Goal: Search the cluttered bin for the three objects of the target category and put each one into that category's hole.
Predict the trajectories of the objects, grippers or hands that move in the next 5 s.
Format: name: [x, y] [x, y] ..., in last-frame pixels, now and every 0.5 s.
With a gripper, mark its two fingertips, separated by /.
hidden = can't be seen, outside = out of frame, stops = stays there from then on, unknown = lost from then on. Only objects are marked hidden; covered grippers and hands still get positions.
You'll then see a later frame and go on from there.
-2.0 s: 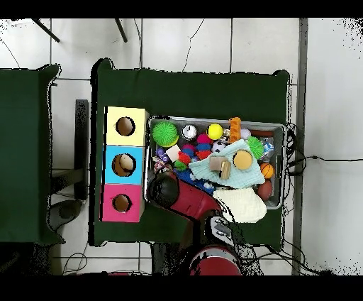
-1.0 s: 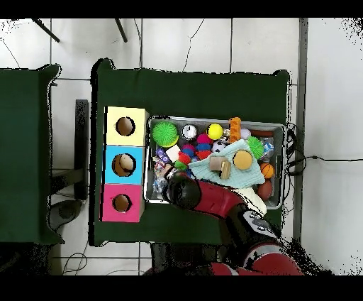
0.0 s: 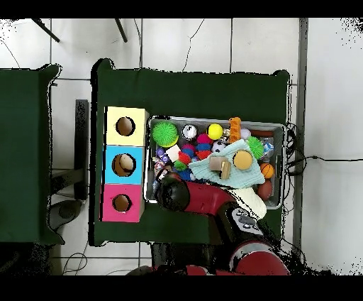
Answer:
gripper: [170, 175]/[173, 177] [161, 173]/[170, 179] [162, 172]/[171, 177] [168, 172]/[177, 178] [164, 176]/[173, 181] [165, 175]/[174, 180] [165, 177]/[174, 181] [164, 178]/[172, 182] [161, 178]/[168, 182] [154, 175]/[162, 178] [154, 175]/[162, 178]

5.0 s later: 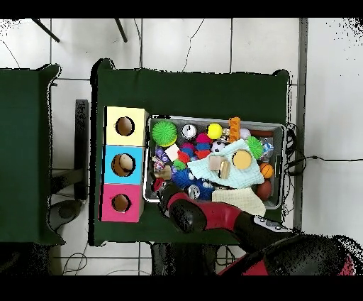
gripper: [154, 175]/[162, 178] [154, 177]/[162, 181] [156, 183]/[165, 186] [158, 183]/[168, 186] [157, 184]/[166, 188] [151, 193]/[161, 196] [151, 198]/[161, 201] [152, 201]/[162, 204] [154, 201]/[164, 205] [155, 204]/[166, 208] [149, 209]/[160, 213]

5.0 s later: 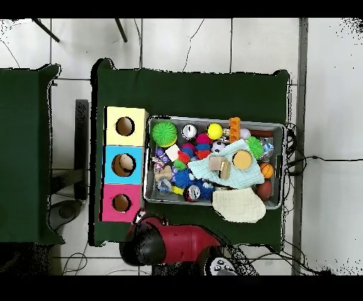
gripper: [149, 209]/[159, 213] [146, 216]/[156, 220] [150, 223]/[160, 228] [153, 223]/[163, 229] [157, 215]/[166, 220] [160, 207]/[169, 213] [162, 206]/[170, 212] [162, 206]/[170, 212] [162, 206]/[171, 212] [162, 206]/[171, 213] [165, 195]/[174, 202]

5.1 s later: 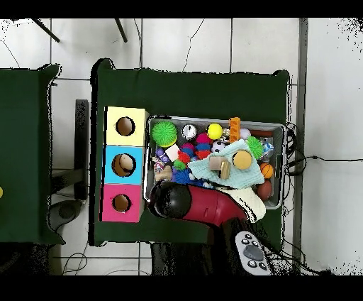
gripper: [166, 191]/[175, 197] [172, 165]/[181, 171] [177, 141]/[186, 147] [173, 136]/[182, 142] [168, 144]/[178, 151] [168, 155]/[177, 161] [166, 172]/[175, 177] [167, 186]/[168, 187] [162, 183]/[171, 187] [160, 184]/[170, 188] [157, 188]/[166, 191]

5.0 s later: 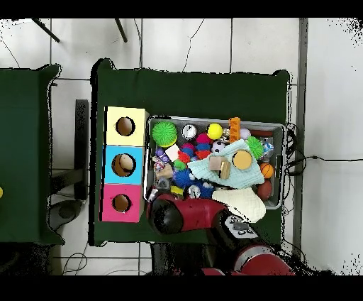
gripper: [157, 187]/[166, 191] [158, 182]/[167, 184] [161, 181]/[166, 182] [159, 181]/[163, 182] [159, 181]/[163, 182] [161, 190]/[164, 191] [161, 191]/[164, 193] [160, 193]/[163, 195] [159, 192]/[162, 193] [156, 192]/[158, 193] [148, 190]/[148, 190]

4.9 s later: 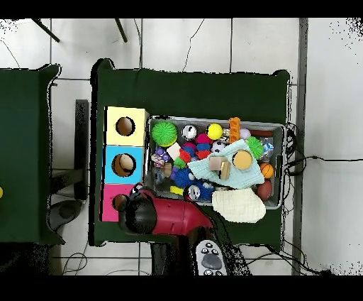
clear patterned ball: [162, 186] [164, 185] [165, 185] [165, 185] [166, 185] [168, 184] hidden hidden hidden [171, 185] [170, 185]
gripper: [150, 190]/[150, 190] [146, 191]/[146, 191] [149, 191]/[149, 191] [158, 188]/[158, 188] [157, 188]/[165, 194] [161, 186]/[169, 192] [173, 185]/[180, 192] [173, 185]/[180, 192] [171, 188]/[172, 189] [169, 188]/[169, 188] [167, 187]/[167, 187]

